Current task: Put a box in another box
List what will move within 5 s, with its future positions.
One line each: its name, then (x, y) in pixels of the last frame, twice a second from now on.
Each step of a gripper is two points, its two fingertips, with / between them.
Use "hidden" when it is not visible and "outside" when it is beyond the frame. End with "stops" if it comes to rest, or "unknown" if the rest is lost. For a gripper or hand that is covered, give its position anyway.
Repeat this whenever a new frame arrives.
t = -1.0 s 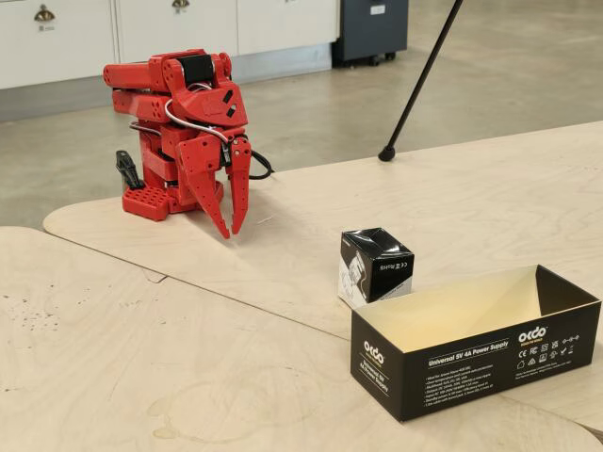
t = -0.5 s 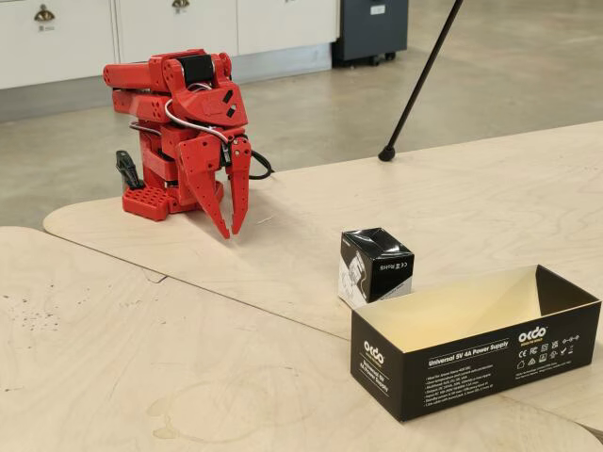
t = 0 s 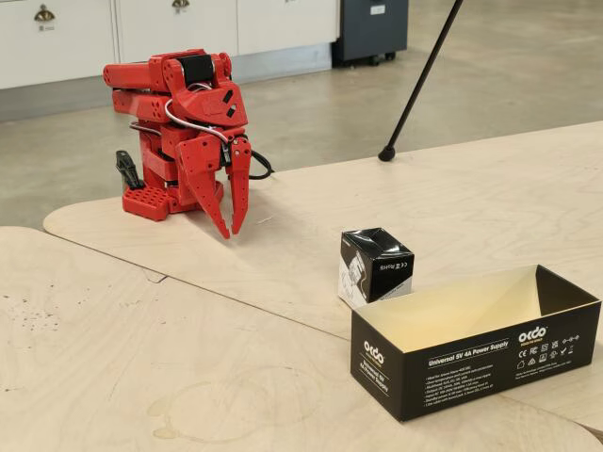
red robot gripper: (227, 237)/(235, 234) (227, 237)/(235, 234) (227, 237)/(235, 234) (227, 237)/(237, 232) (228, 235)/(245, 230) (247, 219)/(280, 206) (291, 180)/(357, 152) (316, 199)/(388, 168) (336, 233)/(407, 201) (342, 266)/(412, 234) (338, 292)/(404, 258)

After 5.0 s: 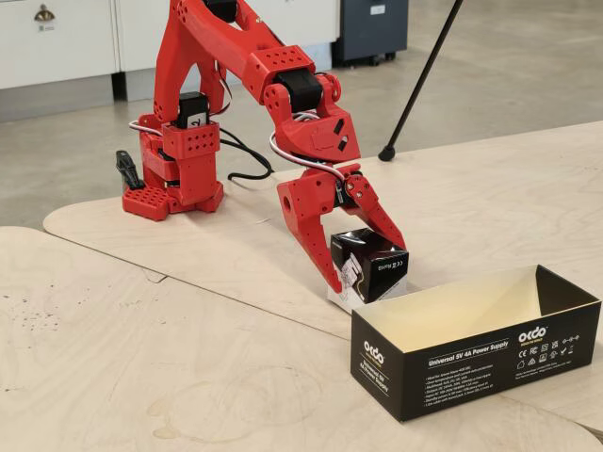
small black and white box: (367, 272) (365, 269) (399, 241) (433, 212) (459, 201) (473, 217) (480, 246) (493, 286) (470, 307) stops
red robot gripper: (338, 292)/(404, 258) (343, 289)/(393, 257) (377, 261)/(428, 228) (411, 233)/(463, 200) (435, 221)/(489, 189) (445, 232)/(502, 205) (449, 254)/(506, 223) (453, 257)/(513, 212) (417, 226)/(485, 181) (308, 167)/(362, 146) (229, 195)/(238, 190)

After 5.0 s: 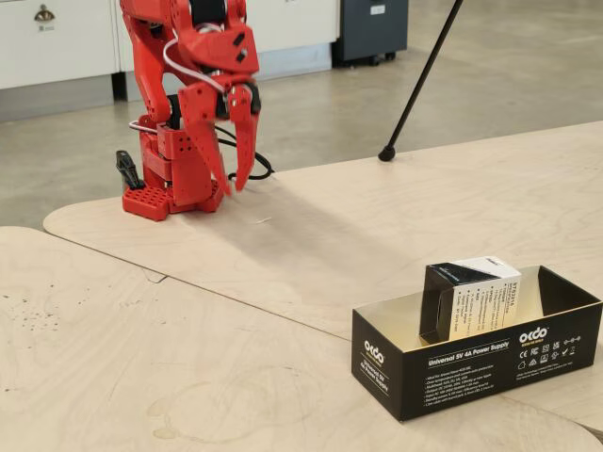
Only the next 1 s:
red robot gripper: (229, 195)/(238, 190) (212, 235)/(220, 231) (209, 242)/(218, 238)

